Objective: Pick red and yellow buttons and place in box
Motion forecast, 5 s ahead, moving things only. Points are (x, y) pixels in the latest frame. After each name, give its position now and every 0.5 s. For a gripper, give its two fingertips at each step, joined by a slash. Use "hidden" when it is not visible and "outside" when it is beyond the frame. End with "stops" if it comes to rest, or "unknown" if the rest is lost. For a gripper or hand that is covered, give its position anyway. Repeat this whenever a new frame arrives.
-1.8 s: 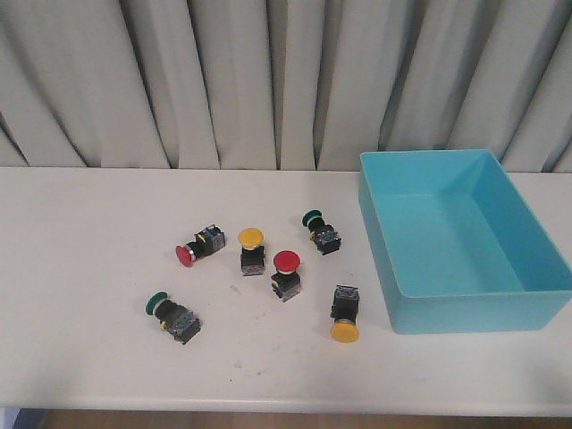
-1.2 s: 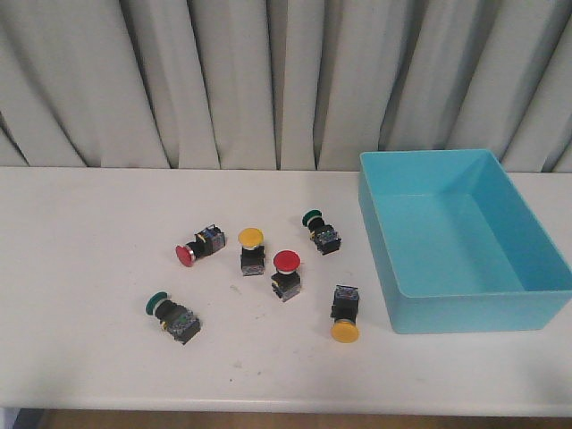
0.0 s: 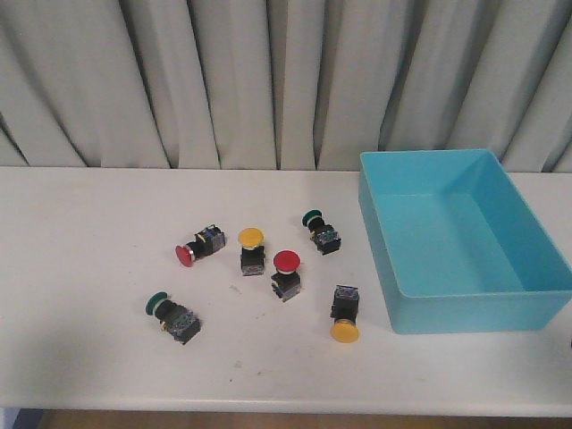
red push button: (286, 275) (286, 275) (286, 275) (286, 275) (286, 275) (286, 275) (286, 275) (283, 282) (240, 273) (200, 265) (271, 295)
robot's left gripper: outside outside outside (121, 238)/(151, 276) (263, 231)/(284, 263) (299, 239)/(317, 266) (292, 262)/(309, 286) (293, 270)/(304, 285) (242, 203)/(258, 218) (203, 242)/(218, 266) (291, 277)/(287, 320)
robot's right gripper: outside outside (552, 319)/outside (551, 320)/outside (551, 320)/outside (551, 323)/outside (551, 326)/outside (551, 327)/outside (551, 327)/outside (488, 343)/(533, 326) (345, 361)/(355, 302)

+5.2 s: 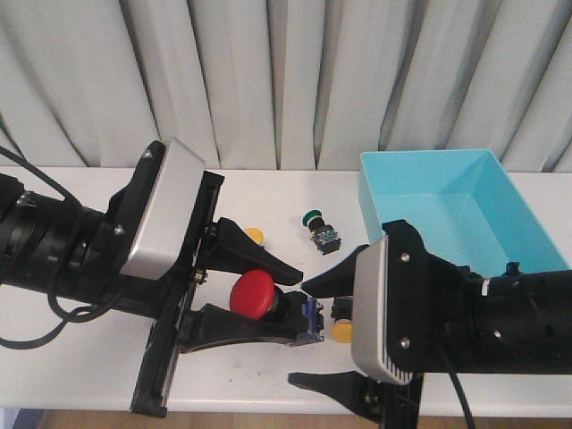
red push button: (275, 307) (275, 313) (279, 312) (382, 247) (461, 226) (464, 259) (462, 269) stops
robot's left gripper: (294, 287)/(288, 332) (295, 297)/(287, 344) (297, 286)/(286, 355) (235, 244)/(240, 306) (225, 236)/(237, 287) (226, 240)/(238, 290) (227, 243)/(239, 294) (226, 243)/(239, 293) (226, 242)/(239, 291) (214, 231)/(244, 255) (234, 225)/(263, 240)
robot's right gripper: (302, 367)/(309, 299) (283, 351)/(288, 308) (284, 348)/(288, 312) (364, 292)/(376, 268) (469, 242)/(488, 239) (452, 273)/(469, 272) (452, 280)/(476, 278) (442, 206)/(471, 200) (442, 314)/(471, 296) (445, 316)/(475, 298) (438, 298)/(468, 281)

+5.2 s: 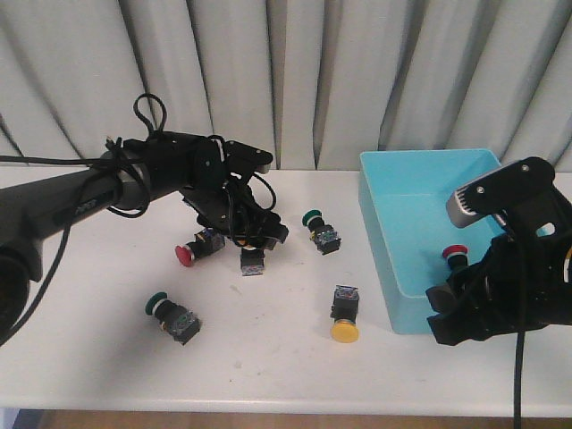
yellow push button: (252, 251) (252, 251) (248, 243) (225, 250) (201, 256) (276, 287) (295, 309) (299, 314) (302, 315) (308, 318) (420, 246)
robot's left gripper: (241, 231)/(271, 243) (246, 247)/(272, 254) (246, 235)/(267, 242) (214, 173)/(234, 183) (182, 227)/(200, 244) (289, 262)/(293, 292) (318, 291)/(311, 331) (318, 291)/(312, 331) (319, 290)/(312, 330) (304, 286)/(291, 359) (237, 254)/(242, 306)
robot's right gripper: (438, 298)/(468, 281) (437, 298)/(468, 280) (437, 298)/(468, 281) (444, 304)/(474, 286) (444, 305)/(474, 287) (404, 333)/(428, 299) (342, 367)/(346, 304) (301, 359)/(306, 300) (299, 349)/(302, 309) (312, 357)/(314, 317) (422, 286)/(445, 271)

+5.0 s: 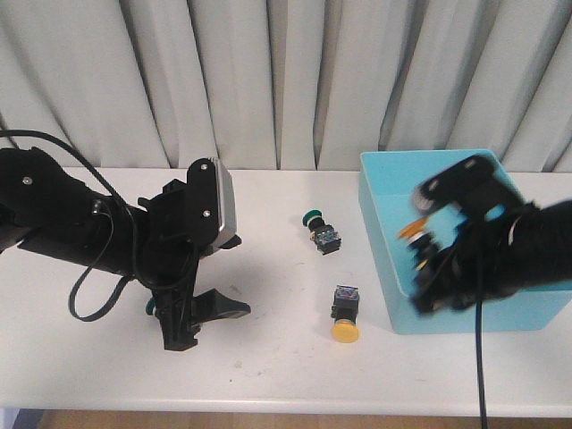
yellow push button: (421, 245) (442, 209) (429, 226) (418, 241) stops
robot's left gripper: (237, 254)/(242, 306) (234, 254)/(241, 304) (235, 264)/(240, 315) (235, 264)/(240, 316) (235, 266)/(240, 317) (235, 266)/(240, 317) (235, 266)/(240, 317) (235, 267)/(239, 317) (237, 286)/(237, 295) (237, 291)/(237, 291) (229, 283)/(229, 283)
robot's right gripper: (423, 285)/(446, 270) (431, 233)/(455, 229) (410, 244)/(430, 241) (410, 253)/(430, 250) (421, 213)/(448, 208) (477, 131)/(513, 125) (521, 247)/(562, 239) (559, 348)/outside outside outside outside

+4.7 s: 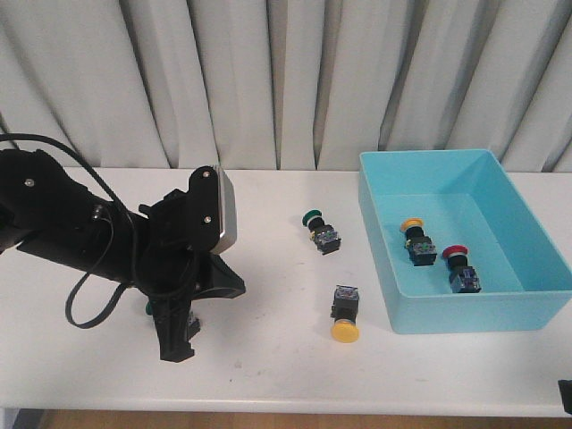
robot's left gripper: (237, 291)/(237, 291) (189, 239)/(189, 239) (98, 172)/(98, 172) outside outside outside stops

